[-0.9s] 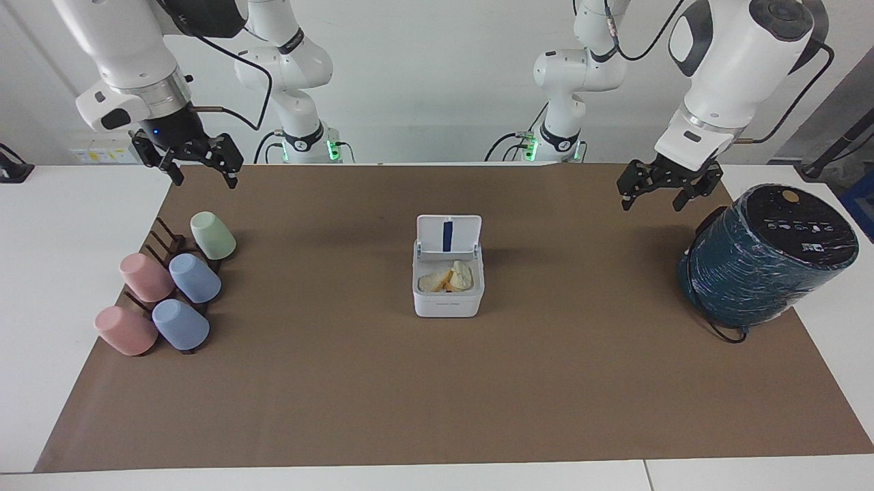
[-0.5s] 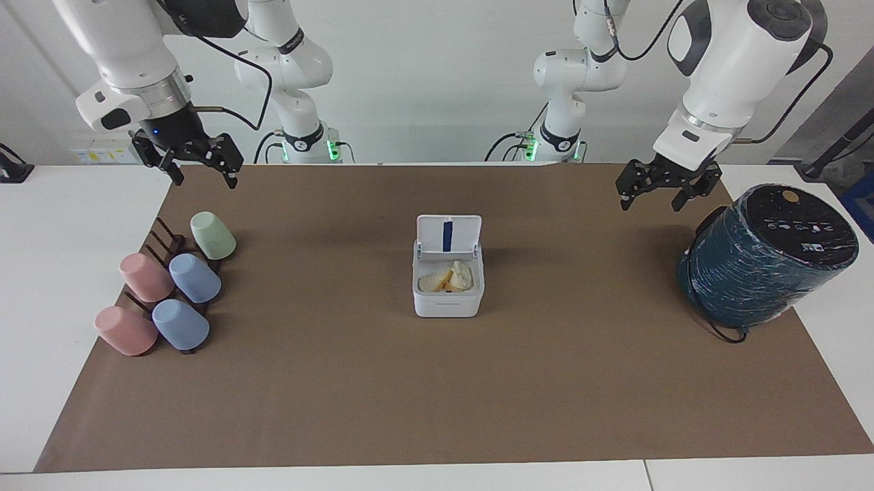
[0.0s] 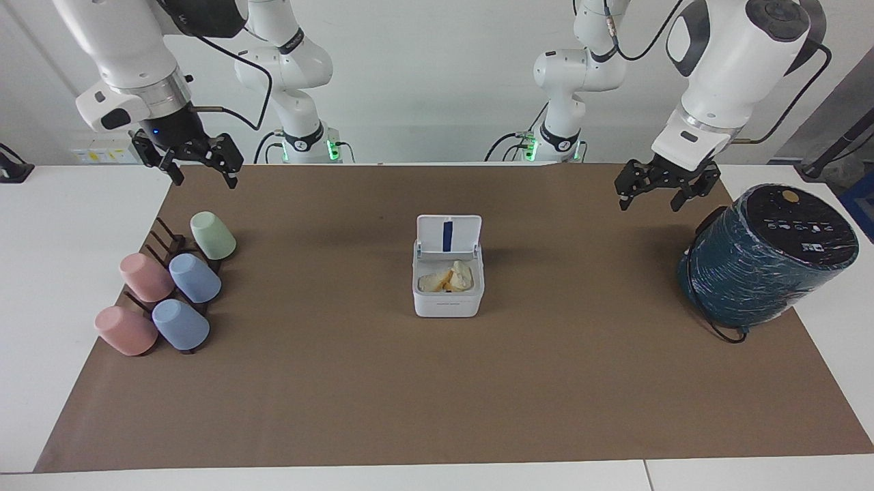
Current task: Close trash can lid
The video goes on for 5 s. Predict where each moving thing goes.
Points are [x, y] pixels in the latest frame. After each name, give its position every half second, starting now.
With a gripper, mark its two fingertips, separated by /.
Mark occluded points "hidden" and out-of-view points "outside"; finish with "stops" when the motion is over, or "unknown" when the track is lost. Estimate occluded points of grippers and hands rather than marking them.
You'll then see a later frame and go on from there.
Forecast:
white trash can lid: [448, 235] [448, 235] [448, 235] [448, 235] [448, 235] [448, 238] [448, 245] [448, 252] [448, 262] stops
robot's left gripper: [628, 206]/[676, 206] [579, 206]/[627, 207] [497, 207]/[538, 207] [475, 202]/[505, 203] [460, 202]/[467, 202] [453, 221]/[458, 221] [454, 247]/[457, 247] [461, 262]/[461, 262] [455, 280]/[455, 280] stops

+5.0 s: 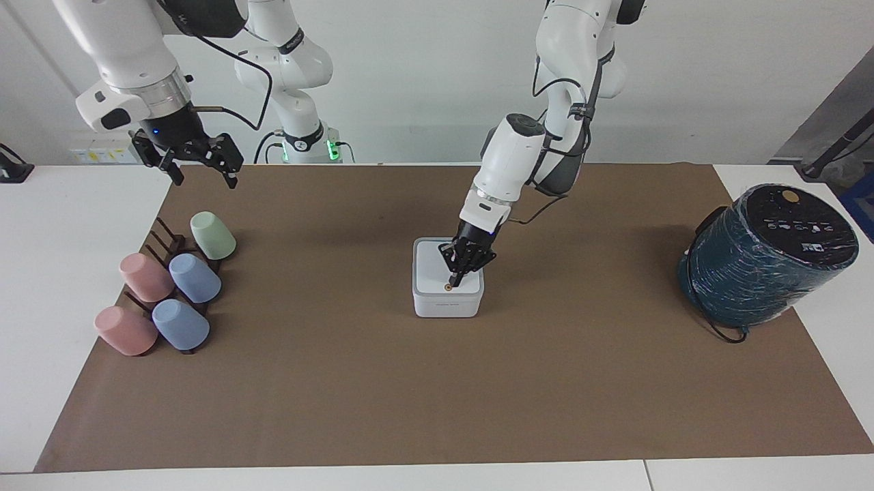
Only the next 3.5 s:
robot's left gripper: [453, 286]/[454, 286] [450, 287]/[450, 287] [470, 271]/[471, 271] [571, 234]/[571, 234] [648, 209]/[648, 209] [656, 209]/[663, 210] [638, 206]/[684, 211] [633, 206]/[682, 210]

